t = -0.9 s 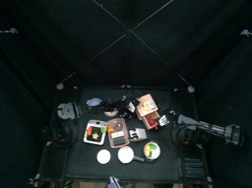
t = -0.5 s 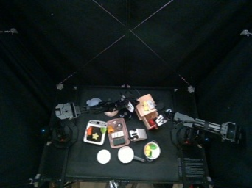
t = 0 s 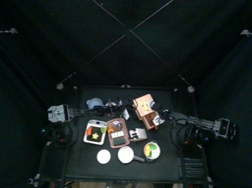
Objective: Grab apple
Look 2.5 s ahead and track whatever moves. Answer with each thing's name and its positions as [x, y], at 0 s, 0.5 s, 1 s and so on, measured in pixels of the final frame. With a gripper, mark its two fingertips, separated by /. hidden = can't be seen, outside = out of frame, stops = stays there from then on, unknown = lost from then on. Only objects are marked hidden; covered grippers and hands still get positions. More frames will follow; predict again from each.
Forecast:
right gripper: [155, 125]/[152, 117] [152, 126]/[150, 118] [152, 126]/[149, 118] [151, 126]/[148, 119] stops

